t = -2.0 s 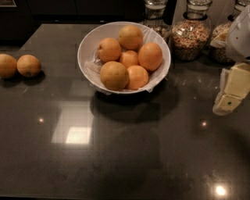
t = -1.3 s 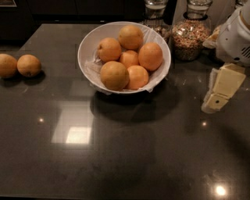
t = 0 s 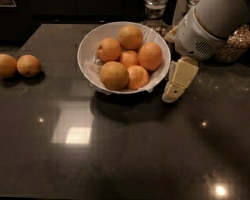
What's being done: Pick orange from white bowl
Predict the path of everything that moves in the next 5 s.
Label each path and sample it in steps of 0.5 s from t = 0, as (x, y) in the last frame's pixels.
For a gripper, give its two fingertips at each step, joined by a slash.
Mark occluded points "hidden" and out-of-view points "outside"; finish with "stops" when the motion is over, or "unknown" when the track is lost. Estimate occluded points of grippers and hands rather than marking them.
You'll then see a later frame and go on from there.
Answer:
robot gripper: (167, 99)/(166, 38) (159, 99)/(162, 39) (144, 96)/(152, 39) (138, 94)/(148, 37) (133, 95)/(142, 40) (128, 94)/(135, 42) (123, 91)/(128, 48) (118, 91)/(122, 51) (114, 91)/(118, 53) (109, 93)/(113, 56) (107, 93)/(110, 58)

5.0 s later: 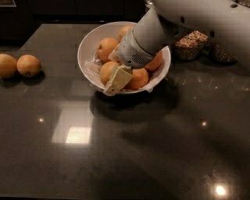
robot gripper: (107, 93)/(110, 58) (106, 93)/(108, 61) (105, 92)/(108, 63) (105, 92)/(108, 64) (105, 92)/(108, 64) (106, 90)/(109, 63) (108, 84)/(110, 59) (112, 81)/(112, 58) (111, 68)/(110, 61) (111, 67)/(111, 62) (114, 79)/(116, 51)

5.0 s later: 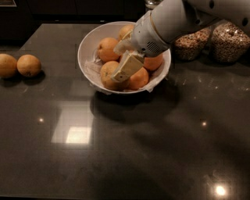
large yellowish orange: (115, 76) (115, 76) (115, 76) (115, 76) (115, 76) (115, 76) (114, 76) (114, 76) (114, 76) (115, 74) (116, 68)
robot gripper: (114, 79)/(116, 51) (116, 85)/(122, 38) (115, 88)/(122, 41) (113, 90)/(118, 52) (112, 91)/(115, 58) (111, 91)/(115, 61) (111, 90)/(115, 63) (111, 90)/(115, 63) (111, 90)/(115, 63) (110, 87)/(113, 60) (111, 80)/(114, 53)

